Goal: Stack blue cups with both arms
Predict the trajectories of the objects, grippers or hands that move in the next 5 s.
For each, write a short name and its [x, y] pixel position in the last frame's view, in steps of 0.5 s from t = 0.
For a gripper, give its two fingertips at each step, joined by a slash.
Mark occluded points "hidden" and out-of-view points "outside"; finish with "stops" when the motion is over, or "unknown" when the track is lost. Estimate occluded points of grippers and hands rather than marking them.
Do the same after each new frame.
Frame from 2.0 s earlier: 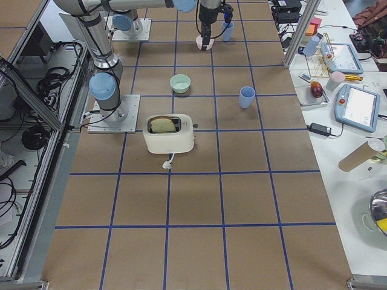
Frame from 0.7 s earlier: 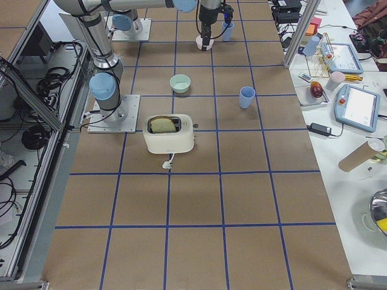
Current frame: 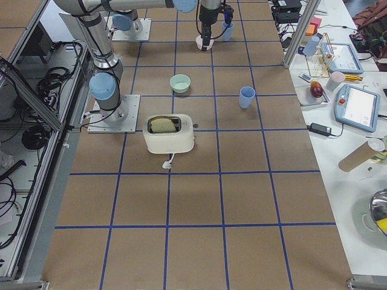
blue cup: [247, 97] [247, 97] [247, 97] [247, 97] [247, 97] [246, 97] [245, 97] [244, 96] [242, 93] [242, 86] [232, 70]
blue cup: [227, 31] [227, 31] hidden hidden [228, 31] [227, 34] [217, 48] [211, 56] [209, 59] stops
left gripper: outside outside outside [229, 29]/[229, 25] [229, 31]/[229, 28] [228, 34]/[228, 32] [218, 49]/[218, 47] [212, 57]/[212, 55] [210, 58]/[210, 56] [210, 57]/[210, 54] outside
right gripper: [204, 51]/[204, 47] [207, 56]/[207, 51] [233, 73]/[232, 70] [251, 91]/[248, 87] [254, 103]/[251, 97] [252, 107]/[249, 101] [248, 106]/[247, 102] [246, 104]/[245, 101] [246, 100]/[245, 97] [245, 93]/[244, 90] [234, 76]/[234, 74]

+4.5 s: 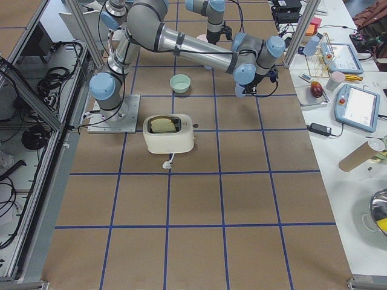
blue cup: [242, 87] [232, 71] [222, 55] [212, 40] [210, 42] [208, 45] [208, 47] [209, 50] stops
right gripper: [246, 94]/[245, 91] [235, 77]/[235, 75] [225, 61]/[224, 59] [214, 45]/[214, 42] [211, 47]/[211, 44] [210, 49]/[210, 47] [213, 50]/[213, 48] [217, 52]/[217, 48] [222, 53]/[222, 49] [217, 53]/[217, 49] [211, 53]/[211, 48]

